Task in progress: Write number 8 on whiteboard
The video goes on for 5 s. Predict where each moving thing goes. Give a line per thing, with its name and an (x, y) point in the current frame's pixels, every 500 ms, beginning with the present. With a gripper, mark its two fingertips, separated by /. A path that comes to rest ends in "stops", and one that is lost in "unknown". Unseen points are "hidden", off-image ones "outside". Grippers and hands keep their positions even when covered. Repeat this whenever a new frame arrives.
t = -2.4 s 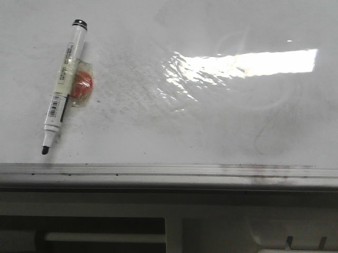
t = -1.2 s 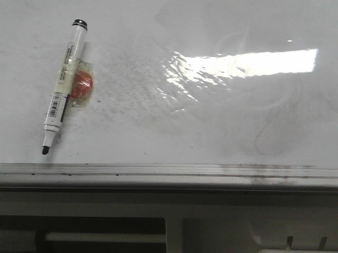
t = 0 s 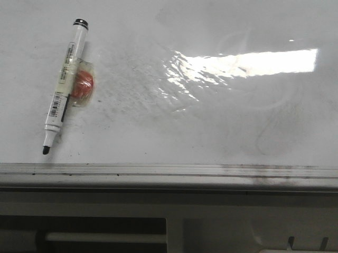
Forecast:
white marker with taped red magnet: (64, 86) (63, 85) (62, 85) (72, 73) (97, 46) (122, 19) (120, 6) hidden hidden (238, 1) (258, 5)
left gripper: outside outside outside (81, 102)/(55, 61) (104, 79)/(82, 47) (127, 57)/(108, 34) (132, 43)/(114, 23) (130, 29)/(109, 6) outside outside outside

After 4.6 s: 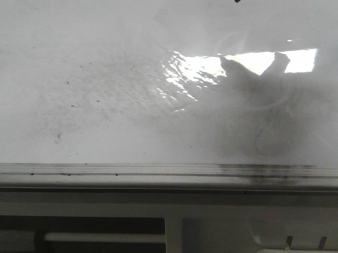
white marker with taped red magnet: (238, 1) (255, 5) (270, 22) (299, 38) (275, 12) (229, 6) (181, 11) (165, 8) (163, 11) (140, 50) (148, 67)
left gripper: outside outside outside outside outside (7, 22)/(0, 5) (112, 75)/(95, 50) (185, 84)/(161, 61) (184, 82)/(161, 58) (156, 137)/(135, 113) (166, 124)/(167, 70)
right gripper: outside outside (258, 23)/(273, 19) (294, 49)/(311, 45) outside outside outside outside outside outside outside

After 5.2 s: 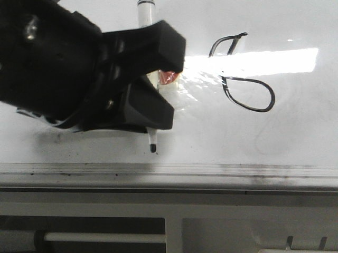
white marker with taped red magnet: (151, 74) (157, 64) (164, 79) (171, 94) (176, 102) stops
left gripper: (170, 119)/(180, 53) (177, 108)/(187, 34) (172, 104)/(195, 51) (167, 100)/(203, 69) (139, 74)/(189, 50) (103, 38)/(161, 7) outside outside outside outside outside

